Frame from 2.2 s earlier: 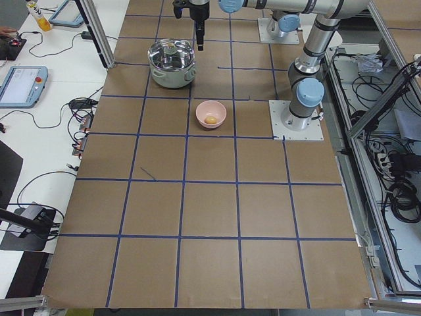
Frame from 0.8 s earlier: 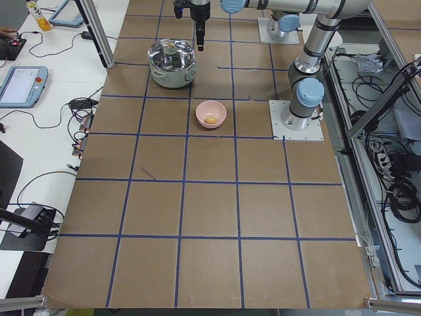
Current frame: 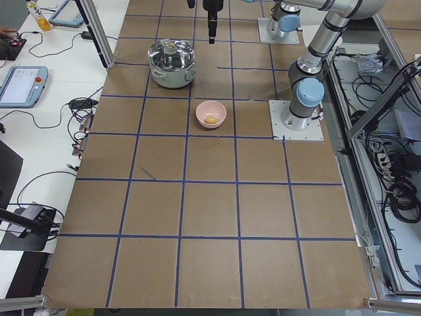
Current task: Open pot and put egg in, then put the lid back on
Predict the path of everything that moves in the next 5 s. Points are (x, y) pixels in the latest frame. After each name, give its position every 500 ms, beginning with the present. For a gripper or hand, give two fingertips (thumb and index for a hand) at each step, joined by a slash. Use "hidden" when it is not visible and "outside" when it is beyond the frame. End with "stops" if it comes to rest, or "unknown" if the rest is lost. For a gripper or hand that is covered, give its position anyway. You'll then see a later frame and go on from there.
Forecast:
glass pot lid: (171, 53) (171, 53) (171, 53) (171, 53) (171, 53) (171, 53) (171, 53) (171, 49) (171, 43) (184, 22) (197, 1)
robot's left gripper: (212, 44)/(211, 31) (209, 57)/(207, 44) (201, 69)/(201, 56) (203, 77)/(203, 63) (201, 90)/(201, 76) (212, 85)/(213, 71) (210, 85)/(212, 71) (213, 97)/(214, 83) (203, 111)/(205, 97) (209, 117)/(211, 103) (212, 119)/(214, 105)
robot's right gripper: outside outside outside (184, 20)/(184, 11) (175, 40)/(176, 31) (169, 49)/(171, 40) (169, 51)/(170, 42) (169, 51)/(170, 46) (171, 37)/(171, 32) (186, 1)/outside outside

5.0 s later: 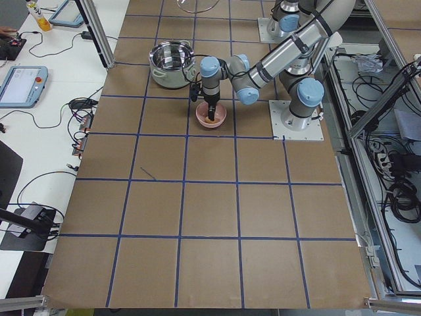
brown egg: (210, 120) (211, 120) (211, 120) (211, 120) (212, 120) (212, 119) (211, 118) (210, 118) (209, 116) (205, 113) (202, 109)
robot's left gripper: (212, 119)/(214, 105) (210, 121)/(212, 107) (206, 124)/(208, 110) (207, 124)/(209, 111) (209, 124)/(211, 110) (210, 124)/(211, 111) (209, 123)/(211, 112) (209, 121)/(210, 114) (209, 121)/(210, 114) (209, 121)/(209, 114) (205, 117)/(206, 109)

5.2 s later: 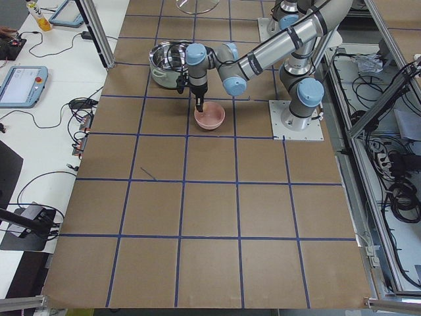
glass pot lid: (198, 1) (198, 1) (198, 1) (198, 1) (198, 1) (198, 1) (197, 2) (189, 8) (182, 26) (175, 44) (172, 53)
brown egg: (201, 108) (190, 91) (179, 75) (168, 58) hidden hidden hidden hidden hidden hidden hidden
human hand: (11, 36)/(17, 31) (8, 36)/(13, 31) (5, 35)/(10, 31) (3, 34)/(6, 31) (4, 34)/(7, 32) stops
robot's left gripper: (202, 113)/(202, 105) (188, 84)/(188, 76) (173, 61)/(174, 54) (166, 60)/(168, 53) (165, 59)/(167, 48) (179, 59)/(181, 46) (203, 49)/(204, 36) (211, 45)/(212, 32) (204, 45)/(206, 32) (200, 46)/(202, 33) (200, 49)/(201, 36)
robot's right gripper: outside outside outside outside outside outside outside (189, 0)/outside (174, 25)/(173, 21) (170, 45)/(169, 40) (171, 49)/(170, 44)

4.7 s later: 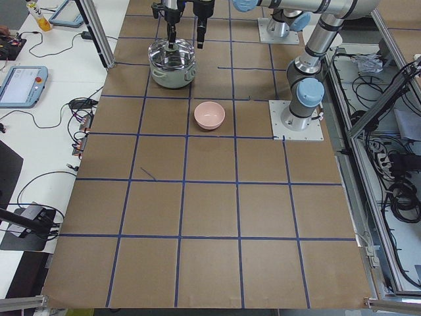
robot's right gripper: (171, 48)/(170, 43) (170, 49)/(169, 45) (171, 50)/(170, 45) (171, 50)/(170, 45) (170, 50)/(169, 45) (170, 50)/(169, 45) (170, 50)/(169, 45) (170, 50)/(169, 46) (170, 50)/(169, 45) (170, 50)/(169, 45) (172, 43)/(171, 35)

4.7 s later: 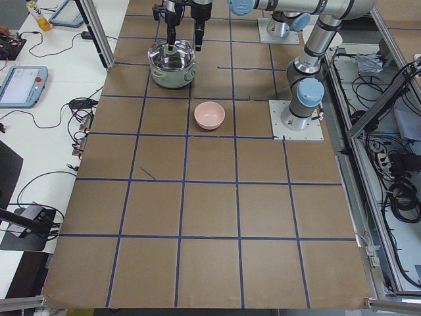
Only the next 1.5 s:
robot's right gripper: (170, 49)/(169, 42) (176, 32)/(175, 23) (192, 5)/outside outside

